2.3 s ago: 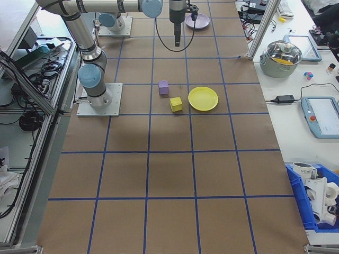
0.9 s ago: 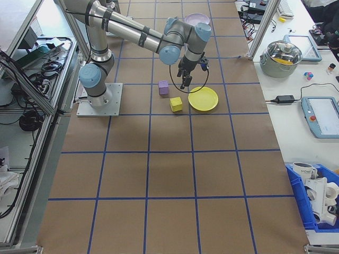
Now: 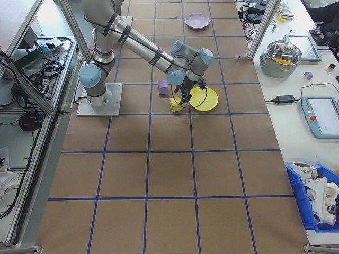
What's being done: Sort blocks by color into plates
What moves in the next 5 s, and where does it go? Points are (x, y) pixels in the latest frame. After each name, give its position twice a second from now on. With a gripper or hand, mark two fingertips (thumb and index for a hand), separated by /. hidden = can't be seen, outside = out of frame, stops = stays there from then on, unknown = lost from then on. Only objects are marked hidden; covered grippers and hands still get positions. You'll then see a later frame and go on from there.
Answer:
yellow block: (176, 104) (176, 105) (178, 103) (185, 97) (192, 90) (196, 90) (200, 91) (203, 93) stops
human hand: outside outside outside outside (310, 12)/(309, 14) outside outside outside outside (320, 23)/(316, 23) outside
robot's right gripper: (176, 94)/(181, 105) (176, 100)/(179, 109) (180, 106)/(180, 106) (184, 101)/(184, 101) (192, 90)/(192, 90) (205, 87)/(205, 89) (204, 85)/(208, 96) (197, 82)/(201, 94) (179, 75)/(180, 87) (167, 75)/(167, 87) (165, 80)/(166, 91)

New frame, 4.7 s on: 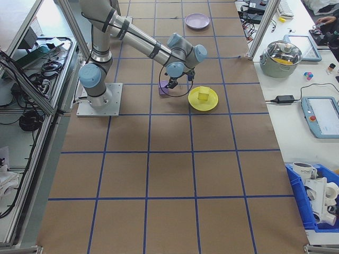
purple block: (163, 87) (165, 85) (166, 83) (168, 80) (173, 62) (175, 47) (174, 37) (171, 40) (173, 42) stops
robot's right gripper: (166, 76)/(166, 88) (163, 84)/(163, 90) (162, 88)/(162, 88) (168, 80)/(168, 80) (174, 59)/(174, 59) (176, 41)/(176, 41) (174, 36)/(174, 38) (173, 34)/(172, 45) (175, 33)/(174, 43) (182, 29)/(182, 41) (187, 39)/(190, 51)

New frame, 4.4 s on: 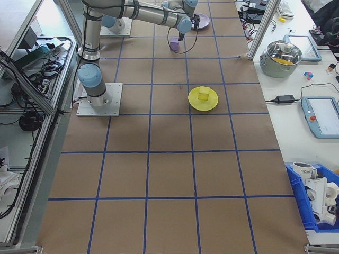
robot's left gripper: outside outside outside outside/(180, 5) (186, 13)/(185, 20) (184, 19)/(183, 25) (180, 25)/(180, 32) (179, 33)/(180, 40) (178, 35)/(178, 42) (175, 37)/(175, 44) (174, 39)/(174, 46)
robot's right gripper: (181, 29)/(181, 40) (186, 37)/(189, 49) (184, 43)/(189, 53) (180, 41)/(186, 51) stops

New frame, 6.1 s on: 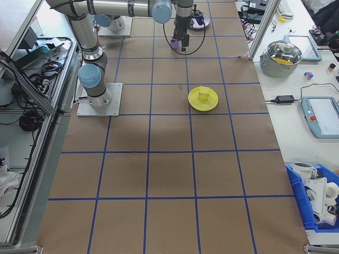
purple block: (175, 42) (184, 27) (192, 12) (197, 7) (197, 12) (197, 18) stops
robot's left gripper: (174, 40)/(174, 40) (184, 18)/(184, 18) (196, 2)/(196, 3) (198, 7)/(198, 7) (199, 12)/(200, 14) (201, 11)/(201, 16) (203, 9)/(203, 15) (202, 2)/(203, 8) outside outside outside

